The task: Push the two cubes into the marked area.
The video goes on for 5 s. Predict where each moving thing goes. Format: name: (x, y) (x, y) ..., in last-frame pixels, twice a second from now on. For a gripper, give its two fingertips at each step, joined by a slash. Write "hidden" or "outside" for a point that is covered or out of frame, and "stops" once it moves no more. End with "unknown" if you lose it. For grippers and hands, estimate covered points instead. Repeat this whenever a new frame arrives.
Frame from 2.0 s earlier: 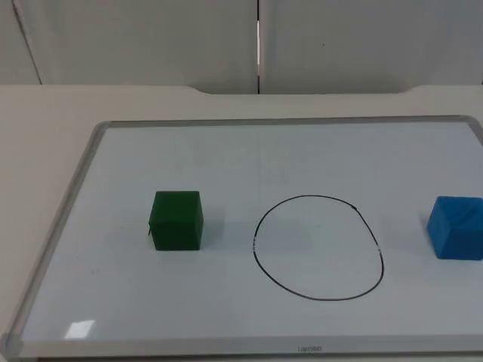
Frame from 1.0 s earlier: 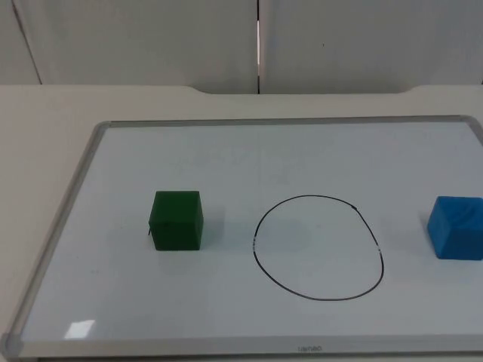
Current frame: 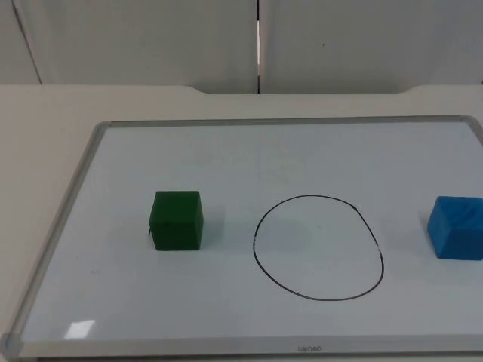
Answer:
robot's left gripper: outside outside outside outside outside outside outside (34, 69)/(34, 69) (130, 141)/(130, 141) (106, 182)/(106, 182) (131, 213)/(131, 213)

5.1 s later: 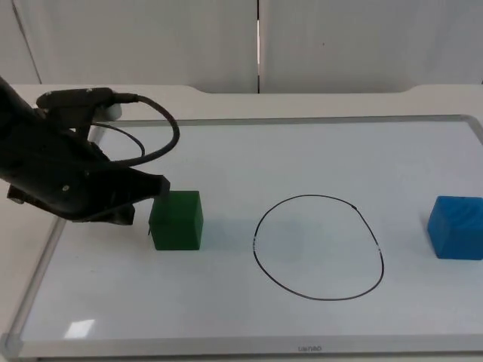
green cube: (177, 221) (178, 221) (179, 222) (188, 224) (200, 227) (214, 231) (233, 237) (253, 243) (273, 246) (278, 244) (285, 241)
robot's left gripper: (128, 217)/(128, 217) (142, 227)/(142, 227) (145, 227)/(145, 227) (169, 233)/(169, 233) (172, 234)/(172, 234) (192, 240)/(192, 240) (211, 248)/(211, 248) (225, 256)/(225, 256) (244, 268)/(244, 268) (247, 257)/(247, 257) (258, 248)/(258, 248)

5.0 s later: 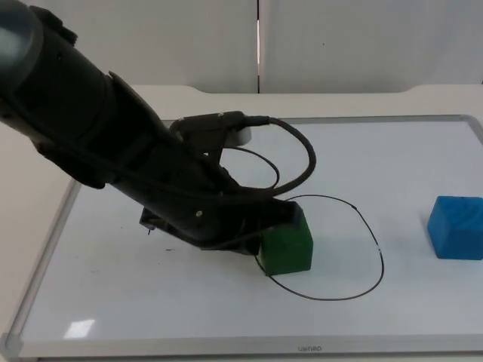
green cube: (285, 241) (297, 243) stops
robot's left gripper: (256, 247)/(256, 247) (265, 244)/(265, 244) (214, 185)/(214, 185) outside outside stops

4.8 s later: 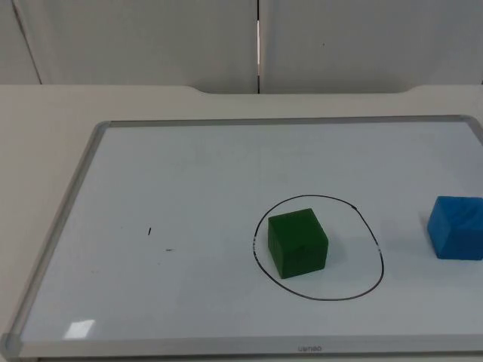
blue cube: (460, 228) (460, 228) (460, 228) (460, 228) (460, 228) (460, 228) (455, 228) (433, 230) (422, 232) (389, 237) (373, 238)
robot's right gripper: outside outside outside outside outside outside outside (467, 225)/(467, 225) (458, 234)/(458, 234) (425, 238)/(425, 238) (418, 238)/(418, 238)

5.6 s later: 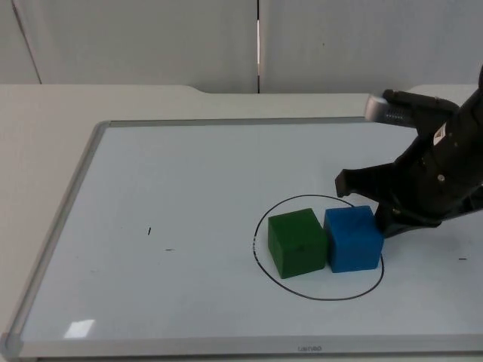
robot's right gripper: (389, 229)/(389, 229) (392, 229)/(392, 229) (481, 77)/(481, 77) outside stops

